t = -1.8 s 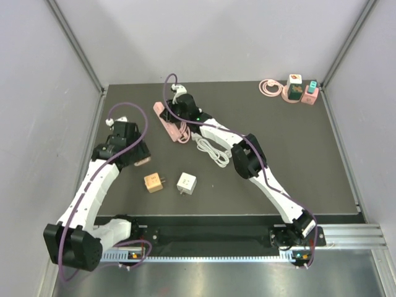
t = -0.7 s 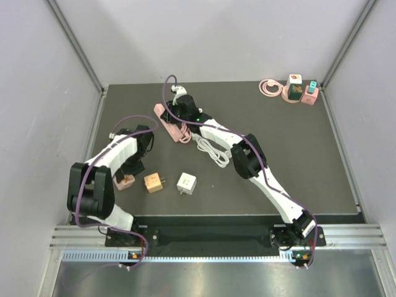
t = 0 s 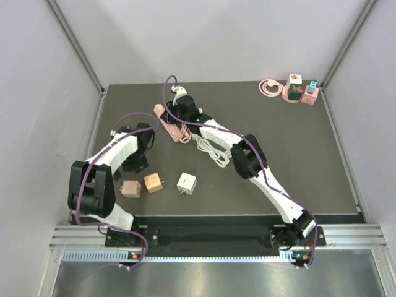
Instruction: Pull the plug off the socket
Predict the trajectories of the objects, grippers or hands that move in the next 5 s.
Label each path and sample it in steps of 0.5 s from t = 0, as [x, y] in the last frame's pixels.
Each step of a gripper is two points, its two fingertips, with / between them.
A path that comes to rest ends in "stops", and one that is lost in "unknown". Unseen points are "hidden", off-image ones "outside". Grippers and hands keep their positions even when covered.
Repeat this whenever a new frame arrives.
pink cube socket: [310, 95] [310, 95] [310, 95] [310, 95] [310, 95] [310, 95] [310, 95] [310, 95] [310, 96] [309, 106] [301, 127]
small teal plug: [312, 87] [312, 87] [312, 87] [312, 87] [312, 87] [312, 87] [312, 87] [312, 87] hidden [312, 101] [303, 119]
robot's left gripper: [116, 180]/[134, 173] [118, 160]/[139, 148] [127, 160]/[147, 149] [162, 149]/[175, 142] [192, 124]/[202, 120] [226, 91]/[234, 90] [236, 111]/[244, 112] [242, 114]/[250, 117] [243, 115]/[251, 118] [244, 116]/[252, 119] [247, 120]/[256, 125]
robot's right gripper: [161, 117]/[165, 117] [160, 117]/[171, 114] [169, 107]/[186, 103] [223, 134]/[241, 135] [276, 120]/[294, 129] [300, 109]/[315, 122] [313, 85]/[327, 97] [312, 83]/[325, 93] [311, 85]/[319, 90] [314, 90]/[317, 92] [302, 119]/[306, 121]

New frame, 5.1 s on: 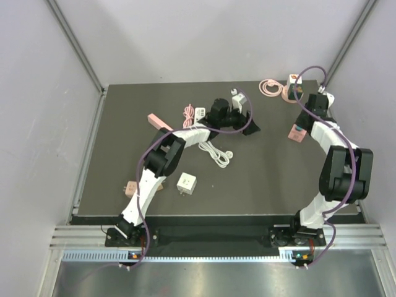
pink cube socket: [298, 133] [289, 133] [280, 133] [278, 133] [278, 134] [277, 134] [275, 134] stops
small teal plug: [300, 126] [291, 126] [282, 126] [280, 126] [279, 126] [279, 127] [277, 126] stops
robot's left gripper: [250, 123]/[260, 130] [260, 134]/[271, 144] [263, 131]/[274, 142] [265, 135]/[273, 146] [266, 120]/[277, 129] [271, 115]/[282, 121] [268, 119]/[279, 126] [270, 121]/[278, 127] [272, 125]/[278, 129] stops
robot's right gripper: [300, 122]/[303, 124] [281, 122]/[287, 128] [286, 120]/[299, 133] [292, 129]/[300, 136] [287, 131]/[294, 137] [283, 131]/[288, 135] [285, 133]/[290, 139] [288, 135]/[290, 138] [284, 130]/[285, 130] [280, 131]/[280, 131] [279, 129]/[279, 129]

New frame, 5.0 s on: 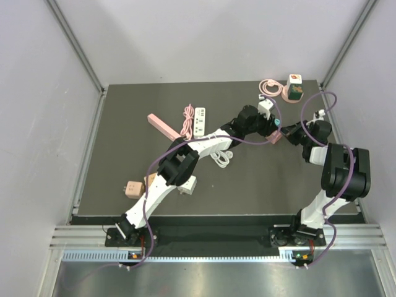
pink cube socket: [274, 134] [274, 134] [272, 132] [270, 132] [269, 131] stops
small teal plug: [276, 124] [275, 123] [274, 121] [272, 121] [271, 120] [269, 119] [269, 119] [271, 120] [277, 119] [273, 118] [255, 128]
robot's left gripper: [273, 125]/[277, 128] [272, 124]/[277, 127] [271, 123]/[276, 126] [269, 122]/[274, 125] [268, 121]/[273, 124] [265, 120]/[270, 122] [265, 121]/[270, 123] [266, 122]/[270, 125] [270, 119]/[274, 122] [272, 119]/[276, 121] [250, 119]/[255, 122]
robot's right gripper: [279, 129]/[279, 129] [279, 128]/[279, 128] [278, 127]/[278, 127] [276, 126]/[276, 126] [275, 126]/[275, 126] [274, 125]/[274, 125] stops

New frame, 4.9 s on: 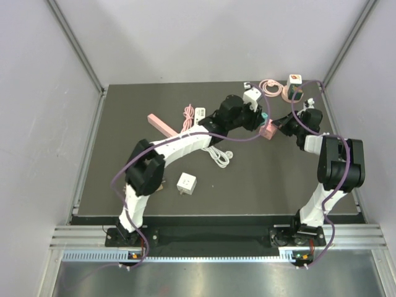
pink cube socket: [268, 129] [268, 129] [268, 129] [268, 129] [268, 129] [268, 129] [268, 129] [268, 129] [273, 130] [285, 136] [293, 138]
small teal plug: [263, 118] [234, 157] hidden hidden hidden hidden [205, 187] stops
robot's left gripper: [259, 116]/[263, 120] [227, 157]/[232, 159] [205, 188]/[211, 191] [200, 187]/[206, 189] [197, 184]/[210, 190] [204, 170]/[218, 176] [226, 130]/[240, 135] [230, 109]/[241, 113] [212, 117]/[223, 122] [210, 113]/[221, 118] [212, 111]/[223, 115]
robot's right gripper: [272, 123]/[272, 123] [272, 123]/[272, 123] [272, 122]/[272, 122] [272, 122]/[272, 122] [272, 122]/[272, 122] [272, 122]/[272, 122] [272, 122]/[272, 122] [269, 121]/[271, 122] [269, 120]/[278, 125] [278, 123]/[289, 130] [290, 127]/[301, 136]

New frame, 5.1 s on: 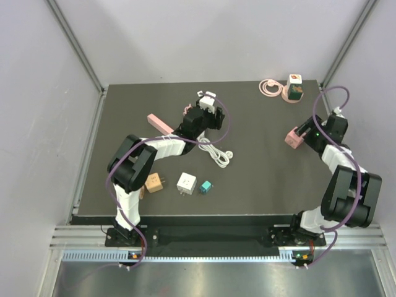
pink cube socket: [295, 138] [293, 137] [274, 129] [241, 121] [247, 118] [247, 118] [247, 118] [246, 118] [242, 120] [234, 123] [233, 123]
round pink socket with coiled cord: [291, 94] [291, 94] [291, 94] [291, 94] [291, 94] [291, 94] [291, 94] [288, 104] [277, 134] [271, 140] [272, 140]
dark green cube adapter: [295, 92] [295, 92] [295, 92] [295, 92] [295, 92] [295, 92] [295, 92] [292, 102] [279, 133] [271, 138] [272, 137]
white cube plug with orange picture: [295, 80] [295, 80] [295, 80] [295, 80] [295, 80] [295, 80] hidden hidden hidden [274, 127] [277, 126]
robot's left gripper: [212, 111]/[223, 115] [214, 112]/[225, 116] [215, 112]/[226, 116] [211, 111]/[222, 115] [205, 108]/[216, 112] [206, 109]/[217, 112] [207, 110]/[217, 113] [208, 109]/[218, 113] [216, 109]/[226, 112] [231, 118]/[241, 124] [259, 131]/[270, 141]
robot's right gripper: [297, 131]/[307, 140] [299, 136]/[308, 147] [274, 127]/[279, 132] [229, 127]/[236, 131] [268, 100]/[282, 109] [290, 82]/[308, 89] [288, 93]/[300, 97] [287, 100]/[298, 103] [276, 136]/[286, 142] [263, 129]/[279, 139] [285, 109]/[293, 114]

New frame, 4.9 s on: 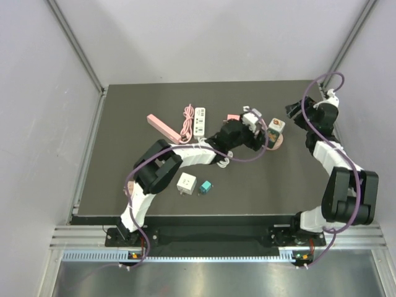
white cube plug with orange picture: [277, 126] [278, 126] [280, 126] [280, 126] [280, 125] [279, 125] [276, 126] [274, 126] [272, 125] [271, 123] [269, 121]
robot's left gripper: [255, 128]/[266, 138] [266, 127]/[280, 138] [267, 130]/[282, 141] [266, 134]/[276, 141] [266, 134]/[277, 142] [266, 132]/[277, 139] [265, 129]/[277, 135] [259, 134]/[271, 139] [259, 132]/[271, 136] [259, 133]/[271, 136] [257, 130]/[269, 132]
robot's right gripper: [287, 107]/[297, 114] [283, 118]/[285, 120] [281, 118]/[283, 120] [281, 118]/[282, 120] [281, 125]/[281, 125] [279, 123]/[279, 123] [279, 122]/[281, 124] [280, 139]/[286, 146] [276, 140]/[280, 147] [276, 141]/[277, 143] [275, 137]/[276, 140]

